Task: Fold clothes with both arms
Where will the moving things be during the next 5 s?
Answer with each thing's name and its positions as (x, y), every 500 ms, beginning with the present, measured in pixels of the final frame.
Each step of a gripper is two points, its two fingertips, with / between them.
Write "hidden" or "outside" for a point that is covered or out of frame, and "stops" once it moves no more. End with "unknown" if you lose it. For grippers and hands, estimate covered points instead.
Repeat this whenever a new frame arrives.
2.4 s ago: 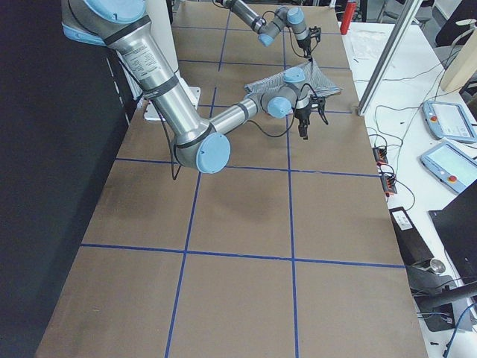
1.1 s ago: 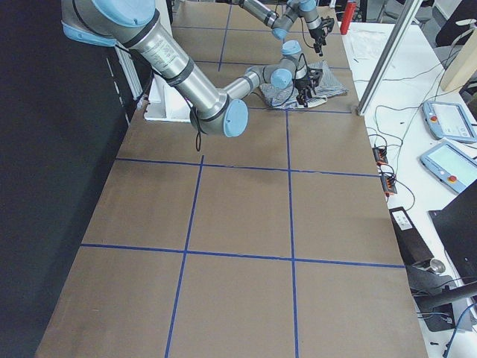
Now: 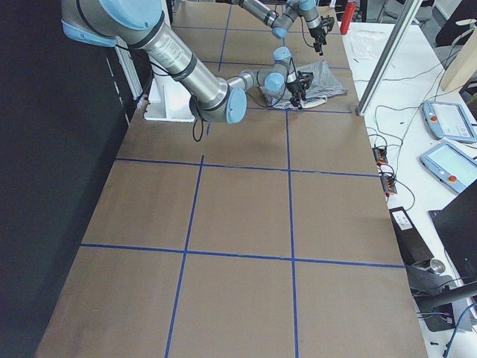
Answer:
striped shirt: (304, 87) (304, 86) (304, 86) (303, 88) (297, 94) (289, 102) (284, 107) stops
robot's right gripper: (304, 101)/(301, 109) (303, 102)/(300, 110) (303, 104)/(302, 105) (302, 102)/(301, 103) (287, 111)/(286, 111) (271, 124)/(270, 125) (265, 119)/(264, 127) (250, 108)/(252, 118) (240, 109)/(245, 115) (241, 112)/(244, 114) (242, 112)/(243, 113)

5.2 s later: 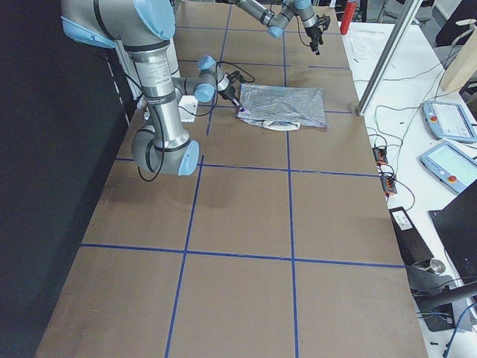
robot's left gripper: (321, 47)/(318, 57) (321, 47)/(318, 57) (321, 47)/(318, 57) (321, 47)/(318, 57) (321, 48)/(317, 58) (320, 50)/(317, 59) (319, 50)/(316, 60) (319, 50)/(316, 60) (319, 50)/(316, 60) (319, 50)/(316, 60) (312, 54)/(309, 61)
robot's right gripper: (243, 111)/(243, 112) (242, 117)/(242, 117) (237, 124)/(237, 124) (236, 113)/(237, 121) (251, 107)/(253, 119) (274, 106)/(276, 116) (280, 109)/(282, 118) (279, 116)/(282, 124) (282, 124)/(287, 131) (286, 137)/(292, 145) (276, 115)/(280, 127)

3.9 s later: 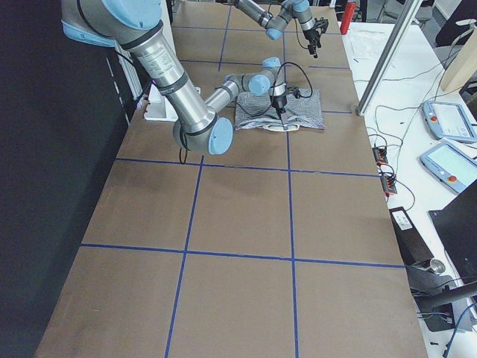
robot's left gripper: (319, 50)/(316, 60) (319, 50)/(316, 60) (314, 53)/(311, 61) (283, 59)/(282, 62) (251, 73)/(253, 75) (241, 85)/(243, 88) (240, 88)/(241, 91) (240, 88)/(241, 92) stops
robot's right gripper: (282, 122)/(286, 130) (286, 137)/(292, 145) (278, 118)/(282, 129) (268, 101)/(266, 117) (268, 99)/(263, 115) (267, 99)/(262, 116) (266, 99)/(261, 116) stops

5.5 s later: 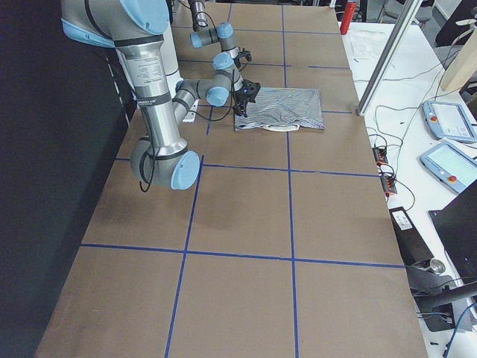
striped shirt: (279, 108) (279, 108) (279, 108) (279, 108) (279, 108) (280, 108) (280, 108) (280, 107) (280, 107) (272, 105) (262, 102)
robot's left gripper: (240, 91)/(240, 91) (241, 91)/(241, 91) (241, 91)/(241, 91) (241, 90)/(241, 90) (241, 90)/(241, 90) (241, 90)/(241, 90) (241, 90)/(241, 90) (241, 90)/(241, 90) (241, 90)/(241, 90) (239, 86)/(239, 86) (228, 62)/(228, 63)
robot's right gripper: (253, 104)/(245, 117) (242, 108)/(234, 118) (242, 111)/(234, 120) (243, 114)/(235, 123) (244, 117)/(236, 125) (244, 117)/(236, 125) (244, 117)/(237, 124) (243, 119)/(240, 122) (242, 119)/(241, 120) (241, 114)/(241, 114) (232, 94)/(232, 95)

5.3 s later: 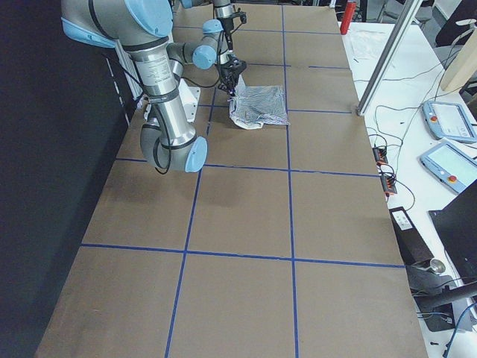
striped shirt: (256, 101) (260, 101) (264, 102) (268, 103) (268, 103) (268, 102) (268, 102) (270, 104) stops
robot's left gripper: (231, 59)/(231, 59) (256, 61)/(256, 61) (274, 67)/(274, 68) (280, 78)/(280, 78) (280, 81)/(280, 81) (282, 74)/(282, 80) (283, 70)/(282, 78) (283, 70)/(282, 78) (283, 70)/(282, 78) (283, 72)/(282, 80) (285, 78)/(285, 87)
robot's right gripper: (234, 96)/(233, 96) (256, 94)/(256, 94) (279, 97)/(279, 97) (285, 107)/(285, 108) (286, 112)/(285, 113) (285, 101)/(283, 107) (274, 98)/(272, 109) (276, 105)/(276, 115) (293, 110)/(293, 119) (314, 105)/(312, 115) (315, 102)/(314, 113)

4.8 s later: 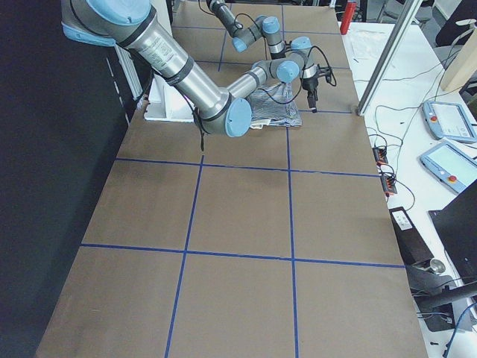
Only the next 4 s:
robot's left gripper: (284, 76)/(284, 84) (287, 79)/(287, 89) (292, 75)/(292, 85) (300, 64)/(298, 73) (301, 61)/(298, 70) (300, 62)/(298, 70) (300, 62)/(298, 70) (300, 61)/(298, 70) (300, 49)/(296, 57)
robot's right gripper: (316, 102)/(315, 113) (314, 104)/(313, 115) (313, 104)/(312, 116) (297, 98)/(296, 110) (264, 99)/(262, 110) (256, 107)/(254, 118) (257, 114)/(255, 124) (263, 105)/(261, 116) (282, 99)/(283, 112)

